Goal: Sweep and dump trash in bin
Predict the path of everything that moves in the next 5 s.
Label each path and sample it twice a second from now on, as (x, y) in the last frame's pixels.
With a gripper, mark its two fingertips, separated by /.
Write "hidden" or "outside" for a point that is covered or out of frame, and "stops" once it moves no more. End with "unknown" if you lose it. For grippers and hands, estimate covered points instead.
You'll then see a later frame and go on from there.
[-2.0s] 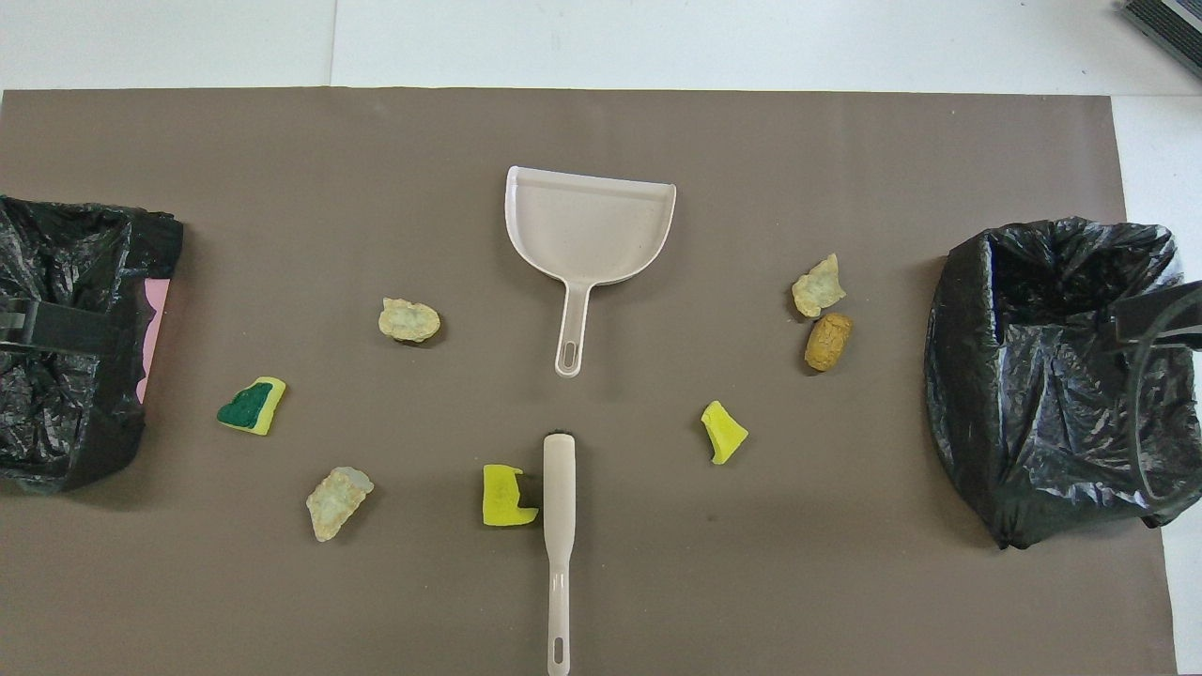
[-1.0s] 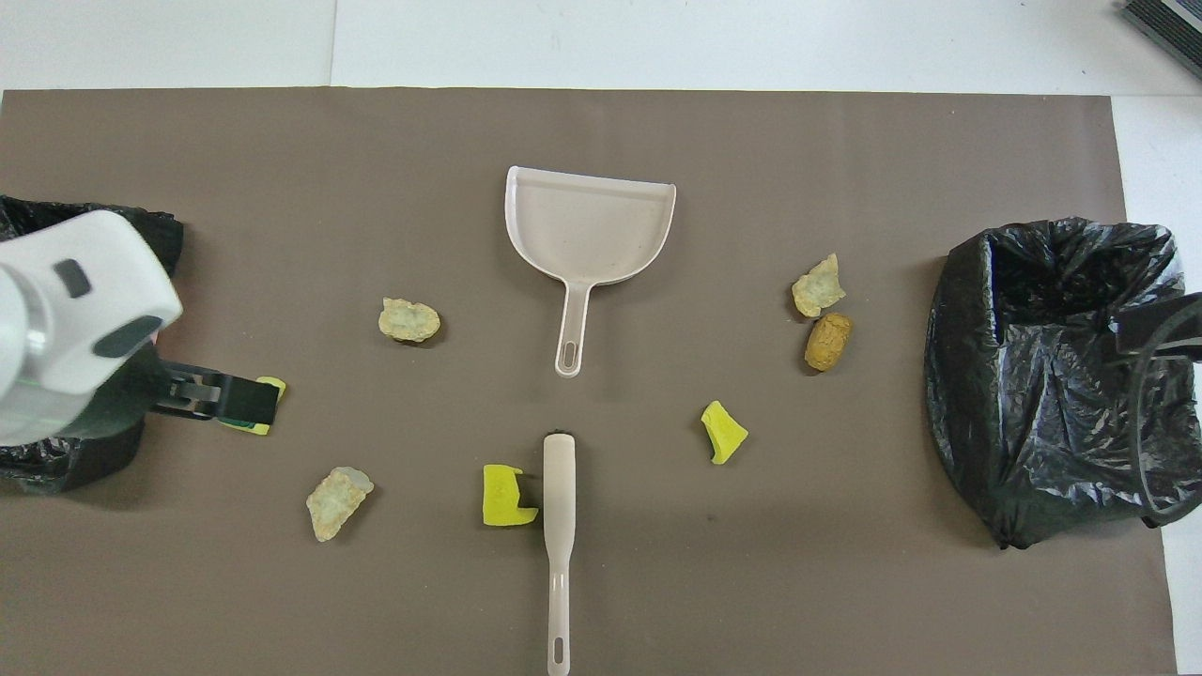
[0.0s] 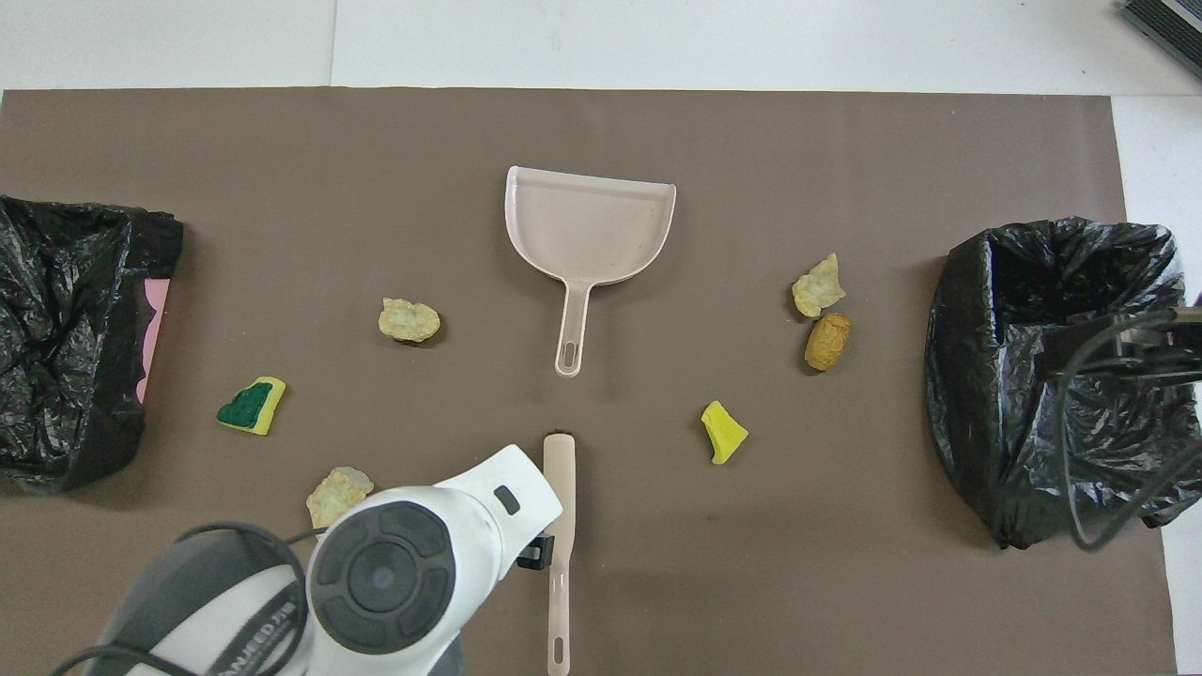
beige hand brush: (558, 545) (558, 545) (556, 550) (518, 525) (438, 469) (325, 415) (210, 426) (200, 466) (256, 460) (319, 455) (335, 468)
green and yellow sponge piece: (252, 406) (252, 406) (252, 406) (252, 406) (252, 406) hidden (252, 406) (243, 398) (301, 392) (373, 394) (404, 388)
large yellow sponge piece: hidden (507, 496) (507, 496) (476, 491) (415, 478) (404, 469) stops
robot's left gripper: (563, 566)/(485, 560) (583, 599)/(526, 596) (560, 602)/(541, 601) (533, 574)/(513, 574) (453, 508)/(433, 510) (333, 464)/(311, 467) (226, 471)/(202, 477) (215, 510)/(193, 517) (266, 504)/(243, 508) (351, 504)/(330, 505) (346, 517)/(323, 520)
robot's right gripper: (1072, 333)/(966, 336) (936, 306)/(844, 309) (772, 313)/(690, 306) (743, 310)/(664, 300) (702, 313)/(626, 300) (626, 348)/(557, 330) (613, 352)/(546, 335) (621, 346)/(555, 329) (605, 334)/(563, 324) (595, 319)/(572, 313) (618, 316)/(593, 315)

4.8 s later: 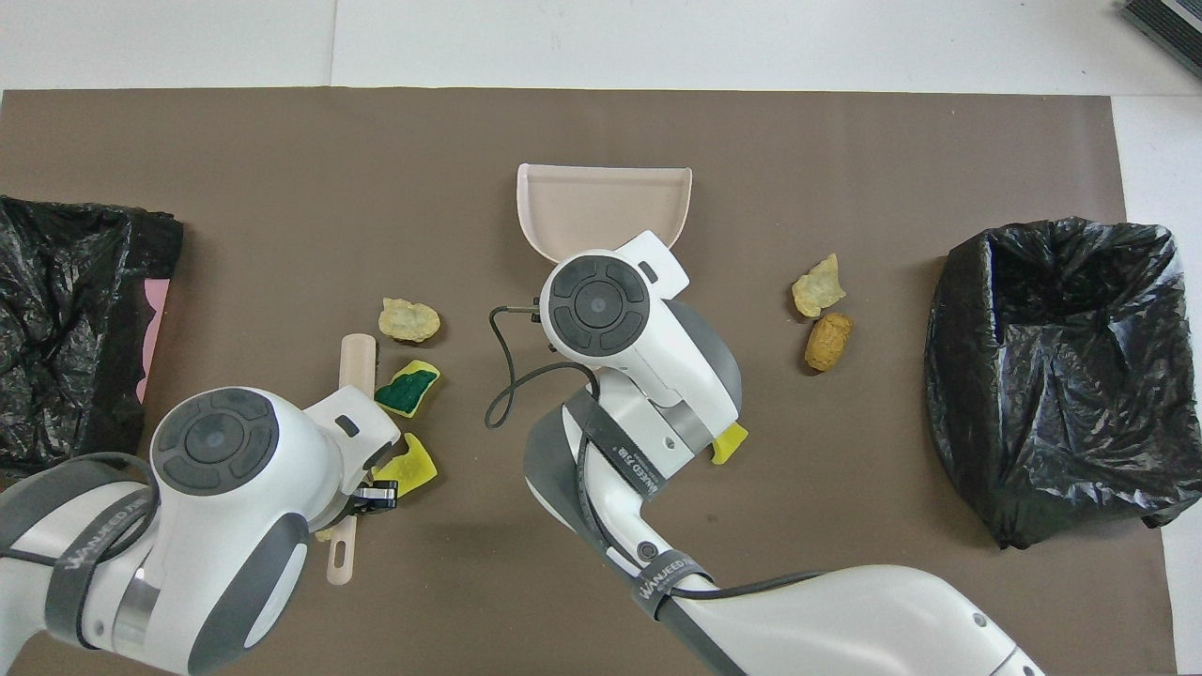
beige dustpan: (603, 237) (600, 238) (583, 254) (606, 299) (618, 350) (605, 375) stops
beige hand brush: (349, 451) (313, 496) (278, 548) (316, 561) (384, 513) (426, 456) (487, 439) (535, 418) (446, 355) (366, 318) (417, 348)
small striped bread piece: (409, 321) (409, 321) (409, 321) (409, 321) (409, 321) (409, 298) (412, 277) (413, 270) (413, 270) (413, 270) (475, 298)
large striped bread piece: (338, 501) (338, 501) (338, 501) (345, 496) hidden (426, 389) (485, 365) (544, 341) (558, 337) (558, 338) (578, 341)
green and yellow sponge piece: (406, 389) (401, 387) (400, 387) (400, 387) (400, 387) (413, 339) (448, 316) (471, 311) (478, 312) (479, 312) (510, 339)
large yellow sponge piece: (404, 469) (404, 469) (404, 469) (404, 469) (434, 454) (458, 439) (515, 442) (551, 432) stops
robot's left gripper: (358, 501)/(336, 502) (337, 536)/(314, 543) (300, 589)/(278, 601) (353, 592)/(336, 607) (429, 538)/(415, 555) (462, 472)/(448, 487) (511, 473)/(494, 482) (578, 457)/(560, 465) (474, 404)/(454, 408) (361, 361)/(341, 359) (372, 371)/(353, 366)
robot's right gripper: (608, 319)/(583, 316) (632, 312)/(608, 316) (656, 313)/(636, 328) (702, 321)/(690, 343) (726, 352)/(722, 376) (710, 374)/(707, 398) stops

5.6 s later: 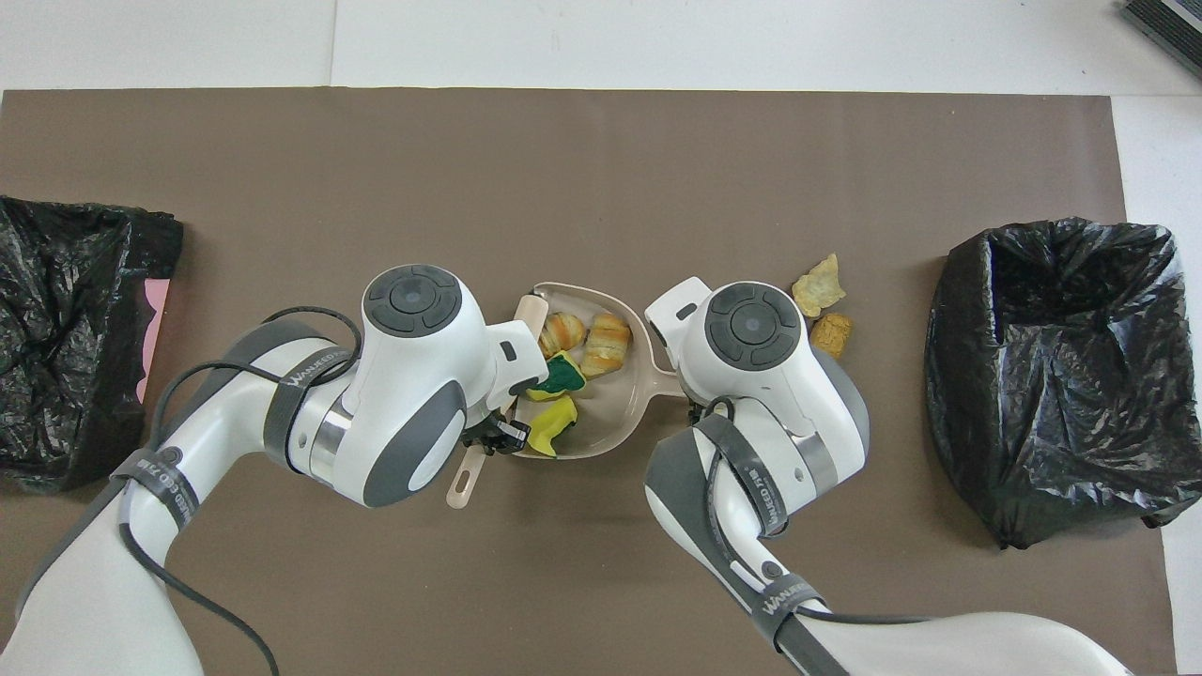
beige dustpan: (599, 374) (602, 363) (634, 340) (745, 322) (942, 328) (1090, 358) (1163, 381) (1154, 393) (1177, 388) (1172, 377) (1172, 365)
beige hand brush: (500, 394) (482, 399) (431, 432) (470, 514) (538, 568) stops
small striped bread piece: (560, 336) (566, 348) (603, 323) (711, 305) (893, 310) (1038, 341) (1151, 360) (1114, 372) (1067, 376) stops
large striped bread piece: (605, 346) (617, 350) (655, 327) (768, 308) (951, 311) (1097, 337) (1198, 348) (1171, 358) (1110, 366) stops
green and yellow sponge piece: (554, 376) (578, 389) (614, 367) (725, 350) (916, 357) (1066, 388) (1176, 407) (1150, 419) (1096, 432) (1087, 432) (1084, 434)
large yellow sponge piece: (548, 426) (555, 427) (589, 406) (704, 390) (902, 400) (1058, 435) (1172, 458) (1172, 470) (1191, 481) (1147, 447) (1127, 443)
robot's left gripper: (491, 444)/(473, 438) (483, 443)/(463, 441) (425, 480)/(403, 482) (492, 566)/(472, 570) (553, 620)/(533, 624) (559, 623)/(537, 625) (582, 563)/(509, 568) (465, 416)/(382, 408) (262, 302)/(162, 280) (127, 309)/(8, 287) (99, 305)/outside
robot's right gripper: (703, 375)/(700, 399) (704, 368)/(700, 392) (730, 351)/(726, 376) (866, 323)/(863, 349) (1064, 321)/(1066, 347) outside outside outside outside outside outside

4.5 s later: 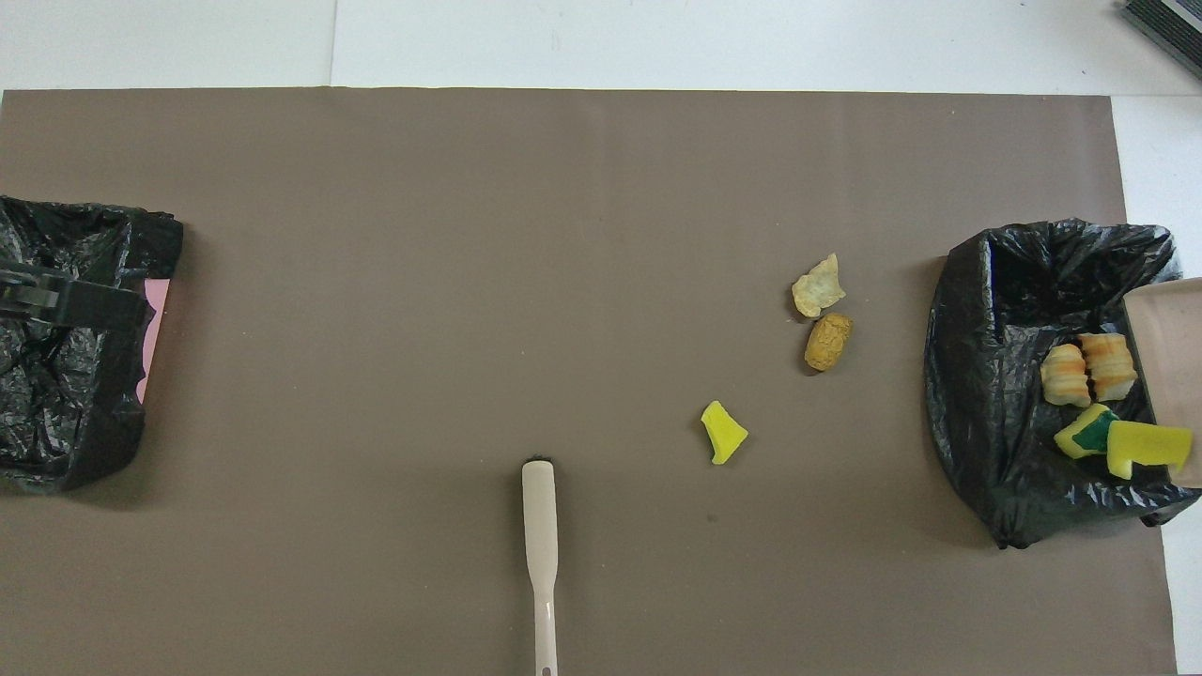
beige dustpan: (1172, 377) (1172, 365) (1126, 333) (1006, 304) (858, 288) (761, 255) (684, 243) (603, 269) (586, 262) stops
large yellow sponge piece: (1148, 447) (1127, 443) (1108, 438) stops
robot's left gripper: (127, 309)/(8, 287) (99, 305)/outside (87, 308)/outside stops
robot's right gripper: outside outside outside (1186, 320)/(1175, 350) (956, 345)/(936, 365) (822, 345)/(796, 353) (706, 334)/(679, 334) (602, 360)/(578, 356) (596, 340)/(546, 332) (595, 376)/(522, 371) (594, 445)/(519, 446)

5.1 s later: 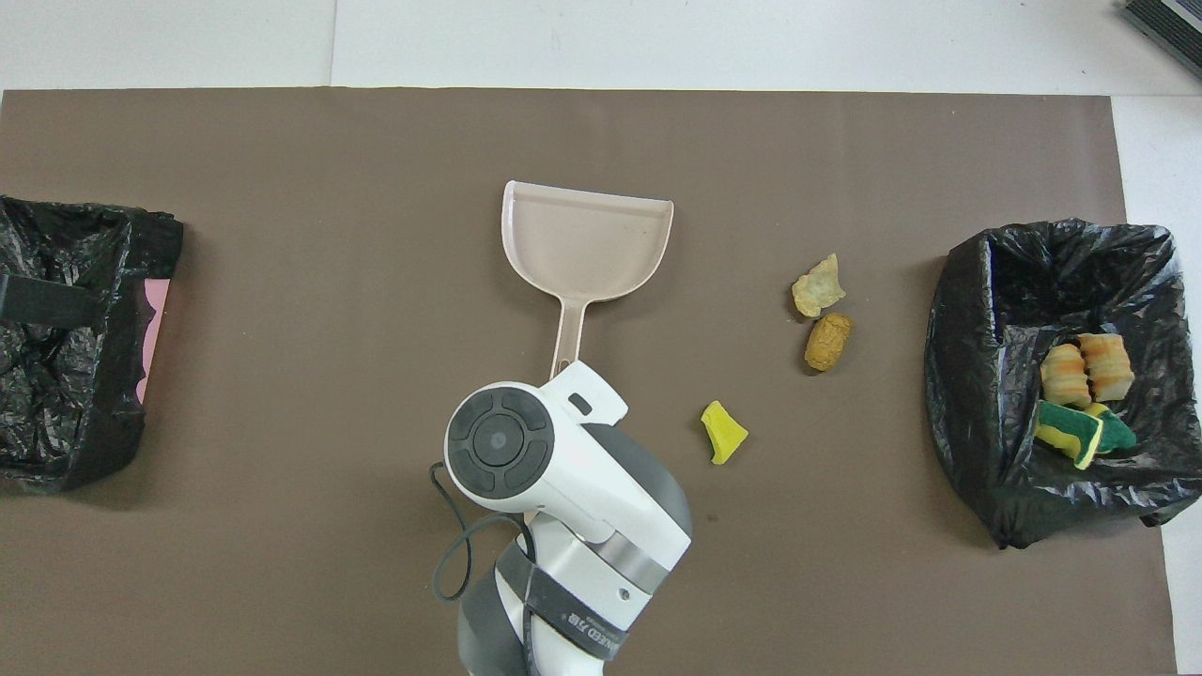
beige dustpan: (584, 259) (584, 259) (584, 259) (584, 259) (584, 259) (583, 259) (570, 261) (543, 266) (534, 296) (548, 333) (563, 350)
beige hand brush: (541, 569) (541, 569) (541, 569) (541, 569) (541, 569) (545, 572) (584, 558) (676, 485) (789, 410) (889, 360) (919, 349)
robot's left gripper: (79, 309)/outside (129, 318)/(11, 299) (391, 329)/(295, 310) (529, 322)/(450, 316) (571, 329)/(500, 325) (575, 336)/(529, 332) (567, 332)/(543, 329) (492, 332)/(471, 317) (437, 336)/(427, 313) (461, 369)/(454, 345) (476, 395)/(467, 373)
robot's right gripper: (596, 467)/(521, 469) (585, 545)/(510, 548) (594, 587)/(523, 592) (577, 600)/(519, 604) (570, 602)/(524, 606) (558, 613)/(539, 614) (587, 606)/(567, 606) (680, 528)/(660, 527) (798, 443)/(778, 443) (926, 372)/(906, 376) (936, 368)/(917, 373)

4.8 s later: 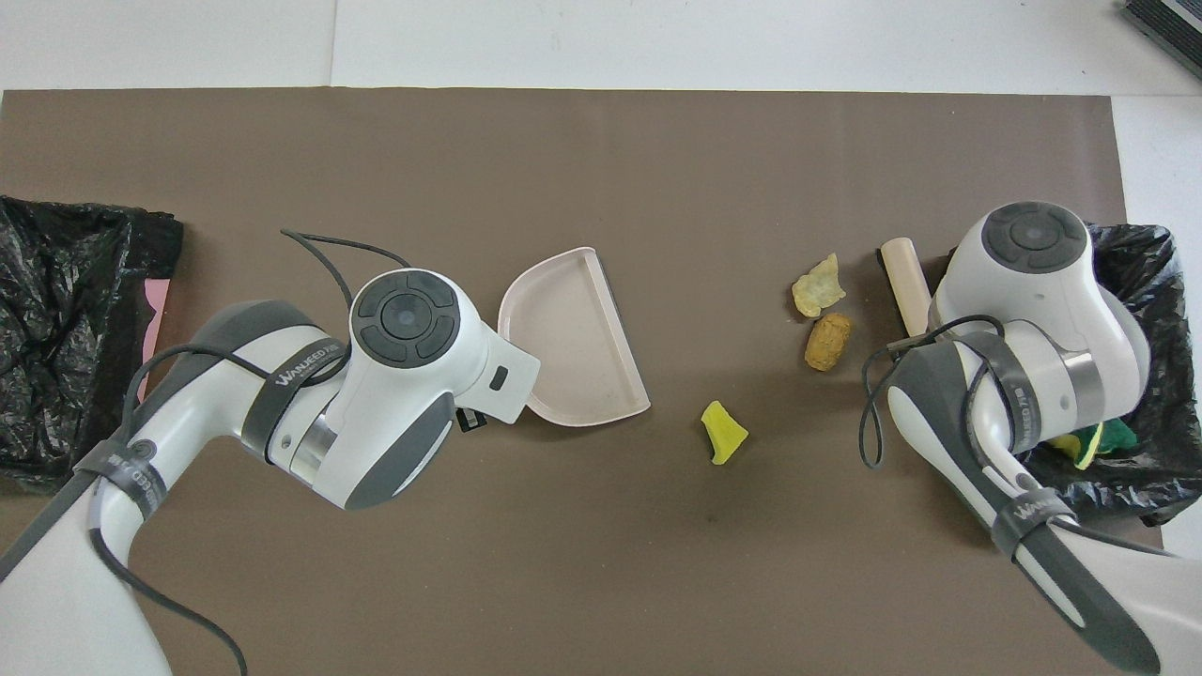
beige dustpan: (560, 346) (567, 358) (563, 368) (562, 372) (562, 374) (562, 386) (563, 399) (562, 407) (562, 411) (559, 411) (543, 402)
beige hand brush: (933, 347) (891, 352) (791, 367) (689, 400) (644, 413) (713, 422) (789, 472) (766, 496) (702, 492) (663, 472) (675, 468)
small yellow sponge piece: (723, 432) (723, 432) (723, 432) hidden hidden (712, 438) (712, 438) (705, 439) (661, 429) (604, 414) (586, 407)
pale yellow food scrap: (817, 287) (811, 288) (728, 303) (614, 348) (558, 380) (557, 394) (556, 405) (555, 413) (554, 417) (552, 416) (537, 408)
brown nugget: (826, 342) (821, 343) (747, 358) (649, 395) (586, 424) (574, 441) (571, 454) (570, 462) (569, 466) (565, 466) (548, 459)
robot's left gripper: (466, 386)/(458, 363) (477, 401)/(469, 379) (470, 416)/(461, 393) (469, 418)/(461, 395) (469, 419)/(460, 397) (467, 420)/(461, 397) (465, 433)/(459, 410) (462, 443)/(457, 419) (461, 444)/(456, 420) (461, 443)/(456, 420) (448, 432)/(444, 408)
robot's right gripper: (949, 367)/(930, 372) (908, 370)/(889, 375) (801, 385)/(783, 389) (713, 422)/(696, 426) (644, 443)/(626, 447) (728, 442)/(708, 442) (801, 512)/(781, 511) (796, 536)/(777, 535) (718, 529)/(699, 529) (657, 499)/(639, 500) (707, 494)/(688, 495)

